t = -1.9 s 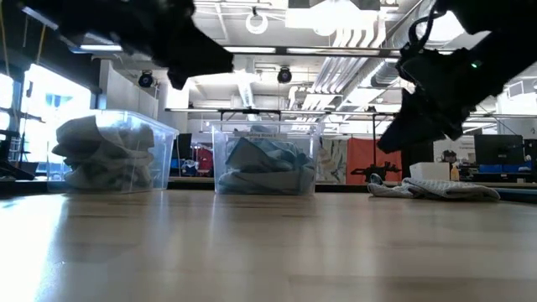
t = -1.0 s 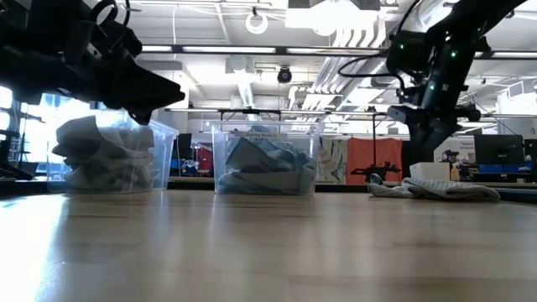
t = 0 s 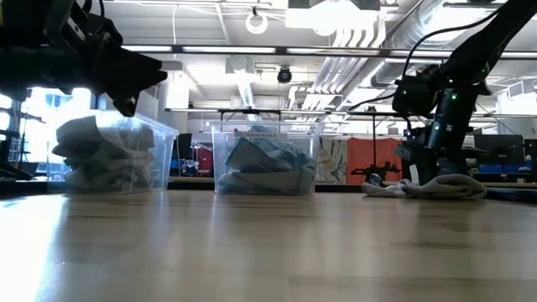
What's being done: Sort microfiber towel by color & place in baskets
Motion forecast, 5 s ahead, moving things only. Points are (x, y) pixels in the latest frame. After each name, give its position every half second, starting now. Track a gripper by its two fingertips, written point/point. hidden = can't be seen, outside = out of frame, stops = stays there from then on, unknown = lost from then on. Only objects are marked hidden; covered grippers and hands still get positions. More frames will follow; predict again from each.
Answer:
grey microfiber towel with tag: (428, 188) (423, 188) (418, 188) (413, 189) (412, 187) (401, 177) (358, 140) (307, 97) (256, 55) (247, 50) (245, 48)
robot's left gripper: (167, 75)/(163, 67) (152, 79)/(148, 71) (142, 90)/(138, 83) stops
robot's right gripper: (430, 203)/(443, 202) (425, 202)/(437, 202) (422, 203)/(431, 203) (422, 203)/(423, 203) (422, 201)/(422, 201) (405, 176)/(405, 176) (343, 74)/(343, 74) outside (242, 5)/(242, 5) stops

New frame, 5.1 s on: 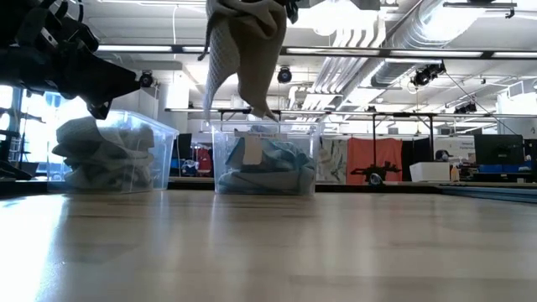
grey microfiber towel with tag: (245, 48) (249, 49) (250, 50) (248, 56) (239, 61) (235, 64) (222, 69) (173, 68) (130, 62) (117, 73) (126, 108)
robot's left gripper: (141, 86)/(137, 79) (139, 85)/(135, 77) (142, 41)/(136, 30) (171, 10)/outside (230, 6)/outside (240, 28)/(236, 13) (235, 30)/(234, 28) (190, 42)/(191, 41) (147, 37)/(148, 37) (140, 37)/(142, 37) (146, 85)/(148, 86)
robot's right gripper: (241, 8)/(241, 8) (242, 5)/(243, 5) outside (240, 7)/(240, 8) (231, 6)/(231, 7) outside (233, 3)/(236, 9) (271, 66)/(278, 69) (294, 149)/(303, 152) stops

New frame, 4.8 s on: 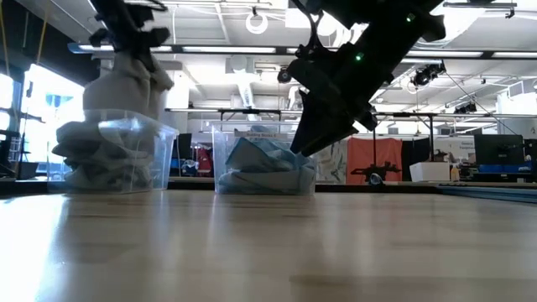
grey microfiber towel with tag: (126, 96) (128, 131) (126, 132) (126, 126) (127, 121) (127, 120) (125, 132) stops
robot's left gripper: (148, 69)/(150, 69) (141, 126)/(143, 126) (134, 134)/(141, 134) (131, 115)/(143, 115) (129, 112)/(141, 113) (125, 109)/(134, 110) (123, 119)/(132, 121) (126, 121)/(136, 124) (137, 97)/(148, 95) (129, 93)/(139, 95) (116, 121)/(122, 128)

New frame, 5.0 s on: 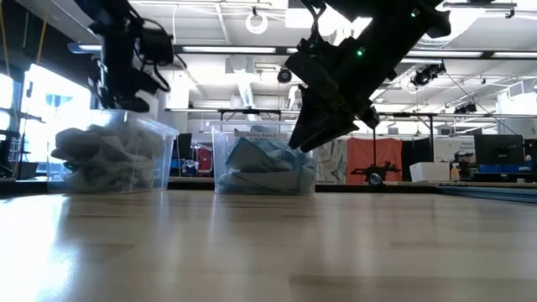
robot's left gripper: (116, 121)/(122, 128) (114, 136)/(121, 141) (113, 109)/(121, 113) (154, 68)/(155, 58) (159, 74)/(154, 63) (139, 40)/(124, 26) (130, 64)/(114, 51) stops
robot's right gripper: (293, 147)/(303, 150) (293, 147)/(303, 150) (293, 147)/(303, 150) (291, 146)/(301, 149) (291, 145)/(301, 149) (291, 145)/(301, 149) (291, 146)/(301, 149) (312, 161)/(313, 161) (323, 196)/(323, 196) (375, 133)/(375, 133) (402, 114)/(402, 114)

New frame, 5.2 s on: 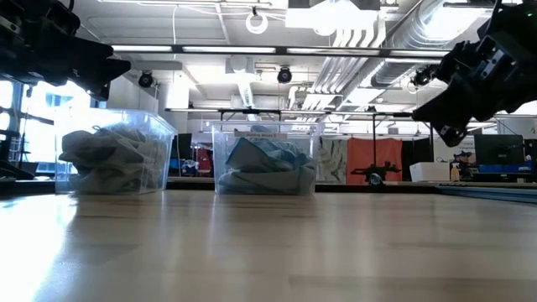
robot's right gripper: (412, 116)/(412, 116) (438, 118)/(438, 118) (450, 139)/(450, 139) (446, 137)/(446, 137) stops

